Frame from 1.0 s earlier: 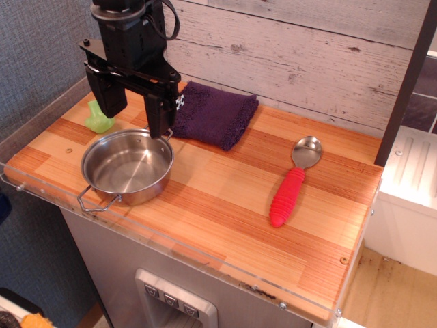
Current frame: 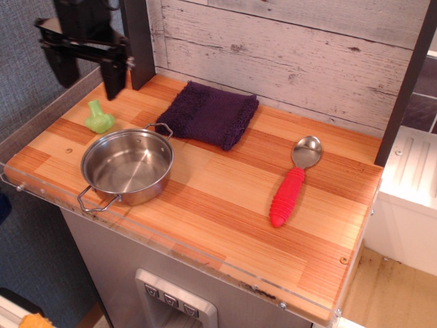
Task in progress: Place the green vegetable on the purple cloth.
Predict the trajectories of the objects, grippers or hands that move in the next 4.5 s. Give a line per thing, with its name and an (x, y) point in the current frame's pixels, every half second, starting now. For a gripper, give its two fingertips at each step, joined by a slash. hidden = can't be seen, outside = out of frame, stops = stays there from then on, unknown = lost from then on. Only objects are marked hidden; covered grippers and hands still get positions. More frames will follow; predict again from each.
green toy broccoli: (99, 118) (99, 118) (93, 117) (93, 114) (117, 77) (185, 69) (215, 82) (213, 90) (211, 98) (211, 98)
black robot gripper: (69, 85)/(113, 98) (60, 109)/(102, 120) (66, 117)/(106, 126) (75, 120)/(108, 127) (100, 83)/(132, 92) (169, 74)/(198, 85) (199, 86)/(228, 98) (187, 89)/(223, 104) (175, 92)/(218, 110) (171, 115)/(214, 132)

